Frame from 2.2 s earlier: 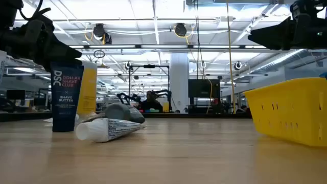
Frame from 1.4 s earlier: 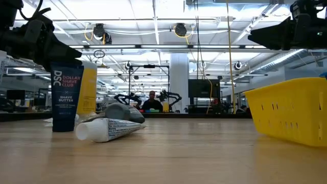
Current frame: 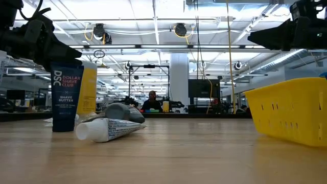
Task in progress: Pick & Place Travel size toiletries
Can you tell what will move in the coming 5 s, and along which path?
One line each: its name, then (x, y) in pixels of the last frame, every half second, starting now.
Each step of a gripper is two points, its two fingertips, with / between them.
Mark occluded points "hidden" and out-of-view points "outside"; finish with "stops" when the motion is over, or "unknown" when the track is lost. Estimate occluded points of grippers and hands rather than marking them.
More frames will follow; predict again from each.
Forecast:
dark blue shave butter tube: (66, 96) (66, 96) (66, 96) (66, 96) (66, 96) (66, 96) (66, 96) (66, 97) (72, 92) (103, 68) (134, 46)
robot's left gripper: (84, 62)/(83, 54) (84, 62)/(83, 55) (84, 60)/(84, 53) (85, 49)/(77, 35) (81, 52)/(63, 32) (81, 55)/(61, 36) (89, 72)/(73, 59) (82, 83)/(71, 71) (77, 78)/(77, 77) (99, 51)/(99, 51) (140, 32)/(140, 32)

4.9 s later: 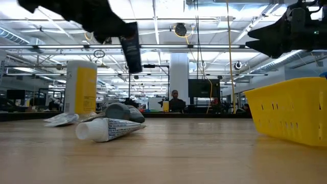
dark blue shave butter tube: (131, 48) (153, 39) (169, 34) (184, 28) (196, 24) (197, 22) (198, 19) (199, 19) (199, 19) (199, 19) (212, 20)
robot's left gripper: (137, 32)/(137, 32) (156, 25)/(156, 25) (180, 25)/(180, 25) (193, 11)/(193, 11) (196, 8)/(196, 8) (196, 7)/(196, 7) (196, 3)/(196, 3) (196, 3)/(196, 3) (196, 4)/(196, 4) (196, 4)/(197, 3) (188, 2)/outside
robot's right gripper: (246, 36)/(244, 45) (231, 37)/(227, 47) (212, 25)/(206, 37) (203, 19)/(197, 32) (203, 16)/(197, 29) (202, 15)/(197, 27) (198, 27)/(195, 34) (195, 32)/(194, 35) (195, 32)/(194, 36) (195, 32)/(194, 36) (202, 30)/(201, 34)

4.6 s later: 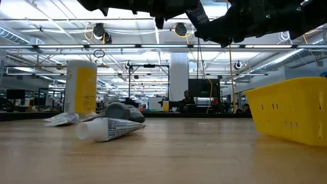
dark blue shave butter tube: (199, 19) (215, 20) (241, 22) (290, 28) (321, 32) hidden hidden hidden hidden hidden hidden
robot's left gripper: (196, 5)/(197, 3) (186, 2)/outside (177, 24)/(180, 13) (175, 29)/(178, 18) (174, 30)/(178, 19) (174, 30)/(178, 19) (174, 30)/(178, 19) (174, 30)/(178, 20) (170, 37)/(174, 27) (158, 53)/(160, 46) (148, 64)/(152, 61)
robot's right gripper: (195, 32)/(194, 36) (205, 31)/(204, 34) (248, 33)/(242, 39) (324, 45)/(308, 56) outside outside outside outside outside outside (255, 1)/(244, 19)

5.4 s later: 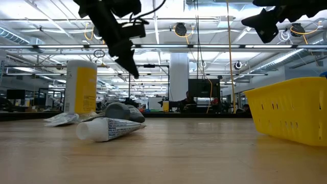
small gray toiletry bottle: (131, 114) (131, 114) (131, 114) (131, 114) (131, 114) (132, 114) (146, 92) (167, 54) (188, 17) (203, 3) (214, 6)
robot's left gripper: (139, 74)/(139, 77) (143, 73)/(139, 78) (138, 93)/(125, 96) (138, 100)/(123, 103) (133, 115)/(117, 116) (131, 121)/(118, 122) (136, 104)/(126, 107) (168, 46)/(166, 44) (200, 1)/outside (223, 12)/(227, 3) (229, 10)/(235, 1)
robot's right gripper: (250, 8)/(240, 25) (249, 9)/(239, 26) (252, 7)/(241, 25) (253, 8)/(242, 25) (254, 10)/(243, 27) (254, 11)/(243, 28) (254, 12)/(243, 29) (254, 12)/(243, 28) outside/(237, 8) outside/(224, 0) outside/(215, 0)

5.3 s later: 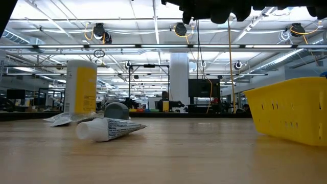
small gray toiletry bottle: (220, 8) (220, 9) (222, 8) (246, 9) hidden hidden hidden hidden hidden hidden hidden
robot's left gripper: (228, 11)/(234, 3) (227, 12)/(234, 3) (227, 13)/(234, 3) (208, 16)/(216, 3) (202, 24)/(208, 12) stops
robot's right gripper: outside/(210, 0) outside outside outside/(224, 1) outside/(270, 0) outside outside outside outside outside outside

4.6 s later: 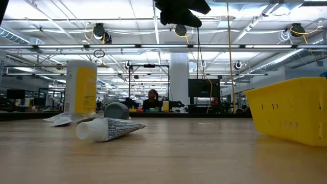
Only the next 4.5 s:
clear plastic-wrapped toiletry: (95, 118) (95, 118) (95, 118) (95, 118) (95, 118) (95, 118) (95, 118) (95, 118) (96, 118) (104, 112)
robot's left gripper: (202, 24)/(209, 12) (196, 29)/(201, 19) (143, 39)/(144, 30) (116, 50)/(122, 48) (112, 84)/(126, 82) (133, 89)/(135, 91) (131, 97)/(126, 99) (126, 116)/(116, 119) (116, 118)/(116, 118) (125, 102)/(125, 102)
robot's right gripper: outside outside outside (282, 14)/(252, 51) (242, 35)/(226, 58) (240, 37)/(223, 58) (240, 37)/(223, 58) (239, 35)/(221, 56) (236, 29)/(217, 51) (236, 30)/(217, 51)

